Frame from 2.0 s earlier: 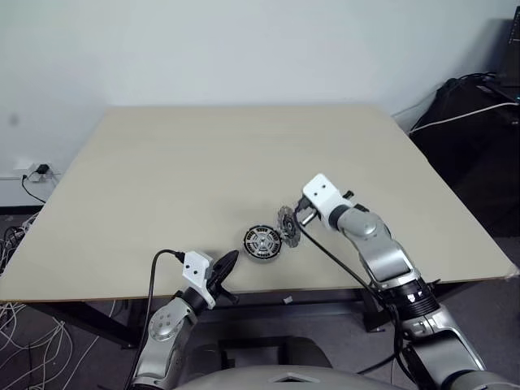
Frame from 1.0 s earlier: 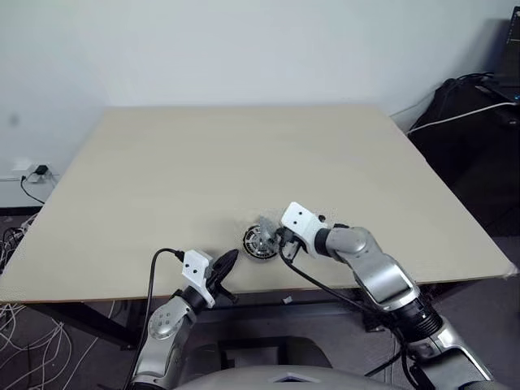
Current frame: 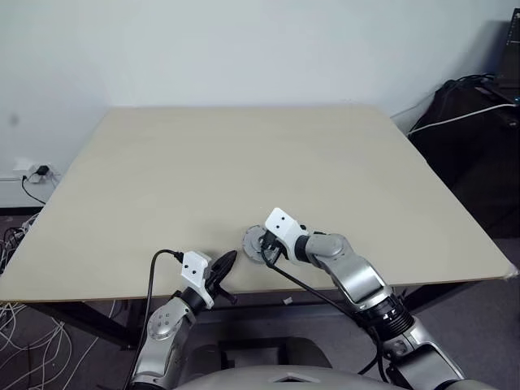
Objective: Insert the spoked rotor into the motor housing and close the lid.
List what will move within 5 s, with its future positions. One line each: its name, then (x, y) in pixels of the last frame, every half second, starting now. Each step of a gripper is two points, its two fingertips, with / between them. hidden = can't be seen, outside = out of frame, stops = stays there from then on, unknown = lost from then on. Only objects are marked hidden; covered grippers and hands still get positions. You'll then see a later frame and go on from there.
right gripper: (261, 249)/(260, 236) (251, 240)/(262, 222) (249, 251)/(263, 226) (249, 251)/(263, 227) (253, 250)/(265, 228) (252, 244)/(264, 224) (254, 246)/(266, 225) stops

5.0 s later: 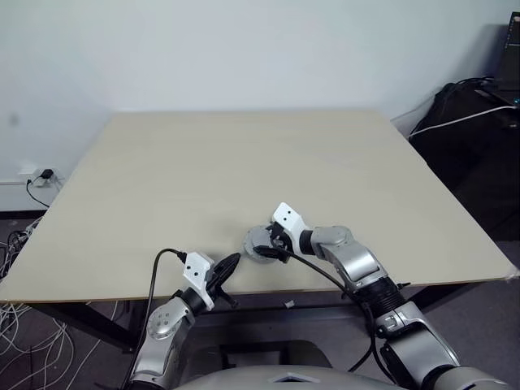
right gripper: (253, 249)/(266, 228) (252, 248)/(265, 228) (251, 247)/(264, 227) (249, 246)/(263, 227) (249, 247)/(263, 227) (248, 240)/(263, 221) (250, 243)/(265, 223) stops

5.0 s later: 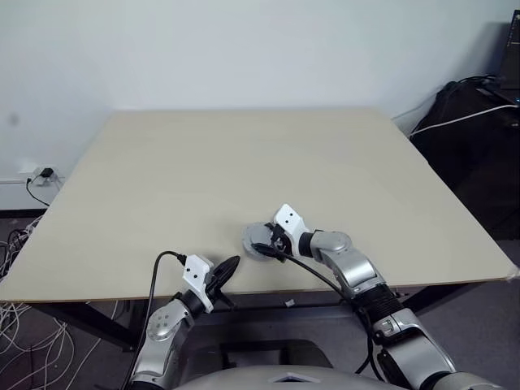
left gripper: (240, 256)/(237, 261) (240, 257)/(237, 262) (240, 256)/(238, 261) (240, 228)/(237, 234) (246, 230)/(243, 235) (249, 235)/(245, 239) (247, 237)/(244, 240) (250, 236)/(246, 240) stops

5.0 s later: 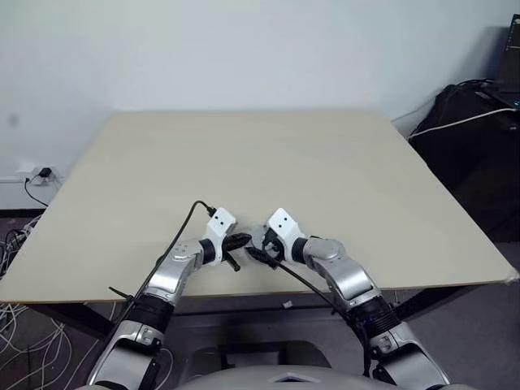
right gripper: (245, 249)/(265, 230) (247, 247)/(267, 226) (254, 245)/(273, 222) (270, 238)/(289, 227) (267, 241)/(279, 239) (265, 244)/(271, 249) (263, 243)/(270, 249) (264, 239)/(271, 248) stops

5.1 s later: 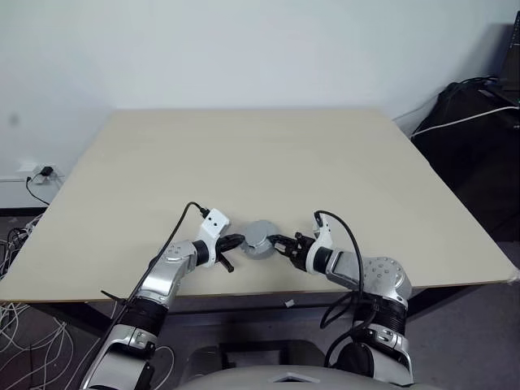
round gray motor lid: (260, 237) (260, 238) (258, 237) (252, 233) (244, 226) (236, 219) (228, 221) (220, 233) (212, 245) (207, 246) (203, 246)
round metal motor housing with spoked rotor: (260, 241) (260, 241) (258, 240) (252, 236) (245, 230) (237, 224) (229, 226) (221, 237) (213, 249) (208, 250) (204, 250)
left gripper: (245, 236)/(242, 241) (246, 236)/(243, 241) (241, 237)/(238, 242) (229, 238)/(228, 246) (222, 237)/(224, 247) (214, 236)/(220, 248) (211, 233)/(217, 247) (211, 231)/(216, 247) (211, 230)/(215, 246) (208, 230)/(212, 246) (205, 230)/(208, 246)
right gripper: (266, 237)/(274, 247) (266, 238)/(273, 247) (265, 237)/(272, 247) (261, 233)/(269, 244) (254, 226)/(262, 238) (247, 220)/(256, 232) (240, 222)/(249, 234) (232, 233)/(242, 245) (224, 245)/(235, 256) (220, 246)/(231, 258) (224, 234)/(235, 248)

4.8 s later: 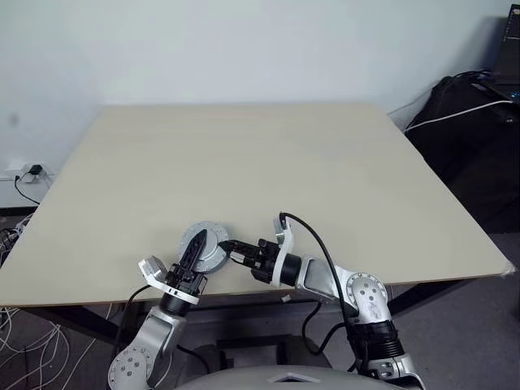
round gray motor lid: (204, 245) (201, 248) (168, 231) (145, 229) (141, 238) (143, 244) (143, 245) (144, 248) (149, 254) stops
round metal motor housing with spoked rotor: (205, 249) (202, 252) (170, 235) (147, 233) (142, 242) (145, 247) (145, 248) (145, 251) (150, 258) stops
left gripper: (206, 229)/(209, 245) (203, 232)/(206, 247) (168, 216)/(172, 233) (144, 214)/(149, 231) (138, 225)/(144, 241) (140, 225)/(146, 248) (140, 224)/(146, 250) (139, 230)/(146, 255) (147, 245)/(153, 266) (171, 245)/(174, 266) (206, 238)/(204, 258)
right gripper: (218, 244)/(229, 257) (232, 219)/(245, 236) (247, 220)/(253, 232) (253, 222)/(257, 231) stops

